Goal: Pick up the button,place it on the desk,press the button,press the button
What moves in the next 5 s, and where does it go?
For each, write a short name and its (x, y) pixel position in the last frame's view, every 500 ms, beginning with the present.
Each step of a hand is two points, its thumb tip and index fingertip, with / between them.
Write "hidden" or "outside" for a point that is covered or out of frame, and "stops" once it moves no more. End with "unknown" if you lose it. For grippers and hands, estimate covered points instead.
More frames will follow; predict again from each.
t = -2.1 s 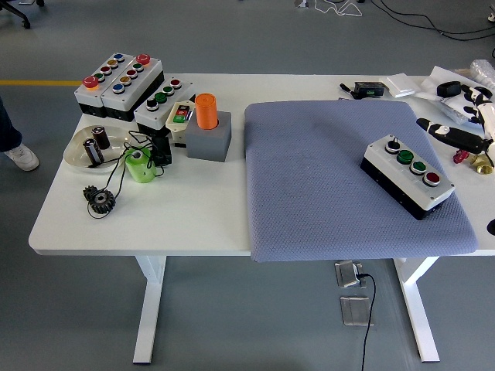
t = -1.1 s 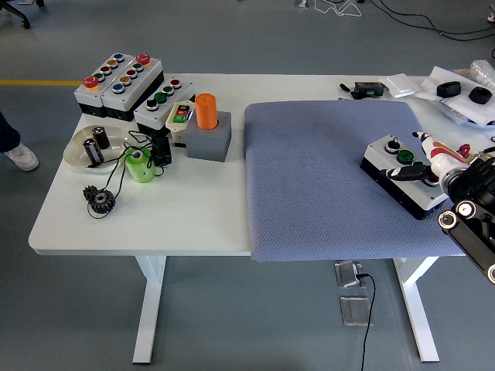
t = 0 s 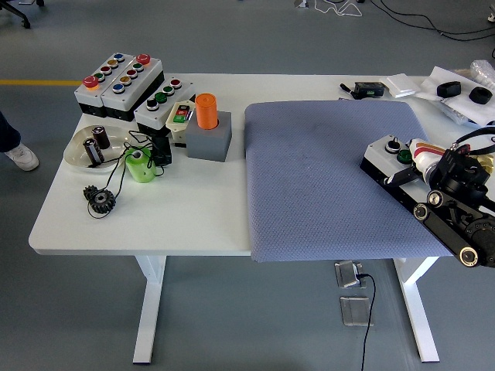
white and black four-button control box: (408, 176) (409, 171) (369, 166) (349, 179) (343, 184) (357, 185) (361, 189) (364, 191) stops
five-fingered robot hand: (381, 182)/(407, 145) (385, 179)/(405, 138) (351, 185)/(349, 137) (338, 202)/(321, 153) (333, 206)/(314, 158) (346, 205)/(328, 159) (351, 210)/(333, 165) (354, 212)/(333, 166) (354, 206)/(334, 156) (372, 179)/(366, 134) (389, 182)/(391, 155)

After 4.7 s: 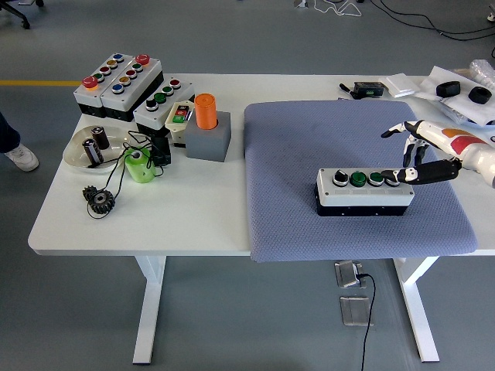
five-fingered robot hand: (381, 174)/(381, 136) (394, 188)/(398, 168) (392, 191)/(395, 172) (390, 193)/(393, 175) (384, 192)/(388, 174) (372, 190)/(375, 172) (371, 193)/(374, 173) (388, 147)/(380, 116) (435, 98)/(418, 38) (471, 96)/(467, 19) (472, 96)/(478, 23)

